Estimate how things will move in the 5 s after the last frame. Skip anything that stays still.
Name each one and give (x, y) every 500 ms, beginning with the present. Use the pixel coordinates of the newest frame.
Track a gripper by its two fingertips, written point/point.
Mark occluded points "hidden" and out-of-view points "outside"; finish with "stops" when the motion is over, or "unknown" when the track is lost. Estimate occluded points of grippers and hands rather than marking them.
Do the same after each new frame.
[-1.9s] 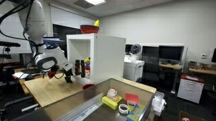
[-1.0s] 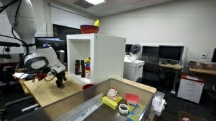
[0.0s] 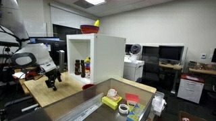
gripper: (55, 89)/(60, 82) (54, 90)/(59, 82) (54, 88)/(60, 80) (54, 88)/(60, 80) (51, 94)/(58, 86) (51, 95)/(57, 87) (51, 95)/(57, 87) (51, 95)/(58, 87) (50, 94)/(57, 86) (45, 92)/(51, 84) (40, 90)/(46, 82)

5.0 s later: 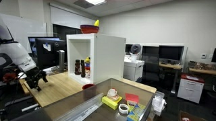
gripper: (40, 90)/(46, 82) (36, 90)/(43, 82) (34, 91)/(41, 83) (31, 93)/(38, 86) (29, 95)/(37, 87) (25, 96)/(33, 88) (25, 96)/(32, 88) (31, 95)/(37, 88) (33, 96)/(39, 89) stops

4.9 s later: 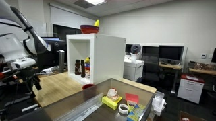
gripper: (34, 97)/(40, 90) (34, 97)/(40, 90) (34, 97)/(40, 90) (34, 97)/(40, 90) (34, 97)/(40, 90) (34, 97)/(40, 90) (36, 97)/(41, 90) (38, 98)/(42, 91) (40, 99)/(42, 93) (41, 102)/(40, 97) (41, 103)/(40, 98)

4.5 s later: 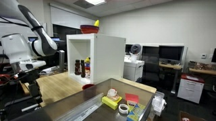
gripper: (41, 102)/(40, 97) (41, 103)/(40, 98) (41, 103)/(40, 98) (41, 103)/(40, 98) (40, 101)/(40, 96) (41, 98)/(41, 94) (42, 97)/(42, 92) (43, 97)/(44, 91) (44, 96)/(46, 91) (46, 95)/(47, 89) (47, 93)/(48, 88)

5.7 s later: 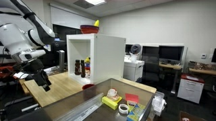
gripper: (49, 90)/(50, 85) (50, 88)/(52, 83) (51, 87)/(53, 82) (52, 87)/(55, 81) (54, 83)/(58, 78) (56, 78)/(60, 74) (56, 78)/(59, 74) (56, 78)/(59, 74) (57, 78)/(60, 75) (61, 76)/(63, 75) (62, 75)/(64, 75)

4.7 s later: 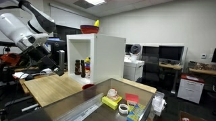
gripper: (62, 75)/(63, 74) (62, 75)/(64, 75) (62, 75)/(64, 75) (64, 74)/(65, 74) (70, 73)/(68, 73) (73, 78)/(68, 76) (73, 79)/(67, 78) (75, 81)/(67, 80) (78, 81)/(69, 81) (81, 80)/(70, 81) (83, 82)/(72, 83)

